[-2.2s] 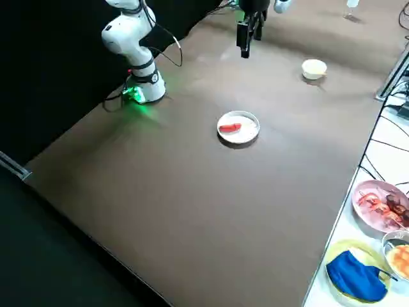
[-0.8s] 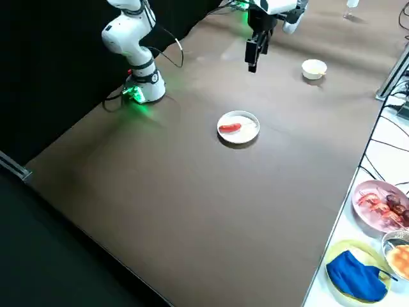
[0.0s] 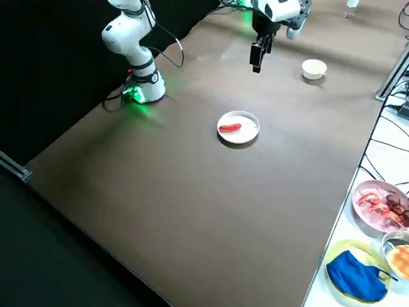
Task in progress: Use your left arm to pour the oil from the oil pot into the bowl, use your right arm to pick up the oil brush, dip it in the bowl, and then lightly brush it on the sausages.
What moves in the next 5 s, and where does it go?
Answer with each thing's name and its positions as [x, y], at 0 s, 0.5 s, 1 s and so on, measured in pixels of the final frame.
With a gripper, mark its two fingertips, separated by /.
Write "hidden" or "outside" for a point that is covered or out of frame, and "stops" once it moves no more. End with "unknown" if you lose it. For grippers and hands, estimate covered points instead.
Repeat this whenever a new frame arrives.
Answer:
small clear oil bottle: [351, 7] [351, 7] [351, 7] [351, 7] [351, 7] [352, 7] [353, 7] [354, 8] [351, 14] [349, 21] [346, 25]
robot's left gripper: outside outside outside outside [342, 8]/[357, 7] [340, 14]/[354, 14] [343, 15]/[353, 16] [348, 11]/[358, 13] [349, 18]/[360, 20] [341, 36]/[353, 36] [323, 50]/[335, 49]
robot's right gripper: [257, 71]/[267, 53] [264, 75]/[271, 57] [271, 74]/[277, 56] [292, 67]/[295, 49] [293, 72]/[297, 54] [297, 68]/[300, 50] [297, 68]/[300, 50] [298, 68]/[301, 49] stops

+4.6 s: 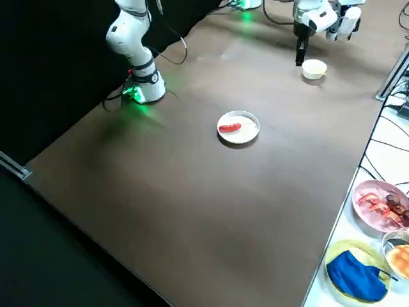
small clear oil bottle: [348, 22] [345, 25] [342, 28] [339, 30] [336, 32] [334, 32] [334, 32] [334, 31] [335, 30] [342, 26] hidden
robot's left gripper: [338, 39]/[350, 38] [323, 51]/[335, 50] [329, 47]/[342, 47] [333, 45]/[346, 43] [332, 45]/[344, 43] [331, 47]/[343, 45] [333, 49]/[345, 47] [333, 50]/[345, 47] [332, 50]/[344, 48] [337, 35]/[349, 35] [338, 17]/[349, 20]
robot's right gripper: [299, 64]/[301, 46] [298, 65]/[301, 47] [299, 65]/[301, 47] [299, 65]/[302, 47] [299, 65]/[301, 46] [300, 70]/[303, 52] [301, 71]/[306, 52] [306, 73]/[313, 54] [314, 74]/[321, 56] [319, 75]/[324, 62] [321, 79]/[325, 68]

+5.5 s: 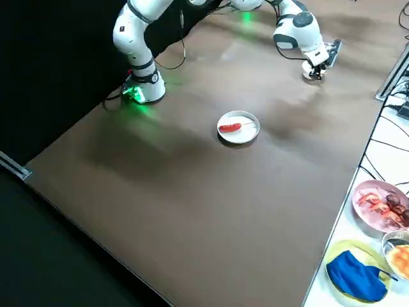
wooden-handled oil brush: [316, 72] [316, 72] [316, 72] [316, 71] [316, 71] [318, 69] [321, 64] [322, 64] [314, 72] [285, 92] [258, 110]
robot's left gripper: outside outside outside outside [348, 7]/[359, 6] [345, 11]/[356, 11] [345, 13]/[355, 13] [345, 14]/[355, 13] [345, 12]/[359, 11] outside outside
robot's right gripper: [320, 78]/[324, 69] [322, 78]/[325, 70] [324, 77]/[326, 71] [324, 76]/[325, 72] [324, 76]/[325, 73] [325, 74]/[326, 73] [330, 69]/[330, 68] [342, 59]/[342, 58] [328, 76]/[329, 75] [295, 98]/[296, 97] [271, 121]/[272, 121]

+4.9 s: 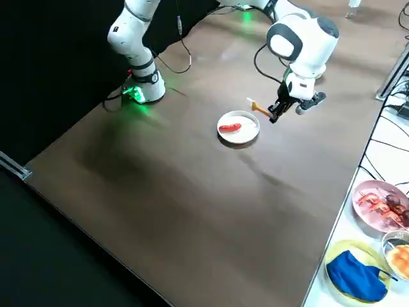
wooden-handled oil brush: [259, 109] [247, 115] [242, 122] [246, 128] [245, 129] [249, 127] [253, 120] [251, 117] [244, 124] [241, 128] [248, 124]
robot's right gripper: [274, 119]/[274, 119] [255, 129]/[255, 129] [258, 130]/[258, 130] [262, 137]/[262, 137] [260, 138]/[260, 138] [265, 134]/[265, 134] [276, 126]/[277, 126] [263, 122]/[263, 121] [252, 135]/[252, 135] [257, 133]/[257, 133] [262, 133]/[262, 132]

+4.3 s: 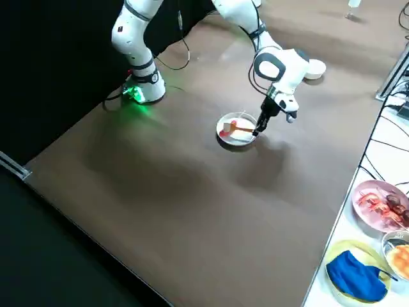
wooden-handled oil brush: [239, 129] [246, 125] [253, 122] [262, 116] [284, 100] [305, 83] [318, 73] [317, 71] [316, 70] [314, 69] [312, 69]
red sausage on a skewer: [229, 127] [232, 126] [235, 124] stops
round white plate: [238, 129] [242, 129] [246, 128] [250, 128] stops
robot's right gripper: [256, 134]/[256, 133] [259, 133]/[259, 133] [266, 131]/[267, 130] [277, 122]/[277, 121] [298, 103]/[298, 102] [313, 85]/[314, 85] [327, 80]/[328, 79] [326, 78]/[327, 77] [326, 75]/[327, 75] [326, 74]/[326, 73] [322, 75]/[323, 74]

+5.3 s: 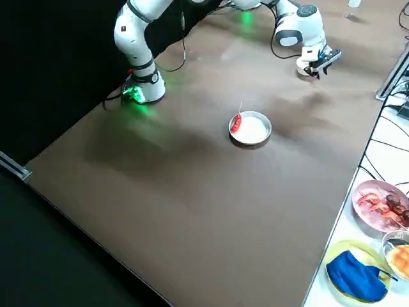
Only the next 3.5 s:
robot's right gripper: [319, 77]/[325, 73] [309, 77]/[323, 67] [292, 85]/[303, 72] [279, 67]/[292, 51] [265, 39]/[276, 25] [255, 22]/[264, 7] [248, 26]/[257, 12] [245, 28]/[255, 14]

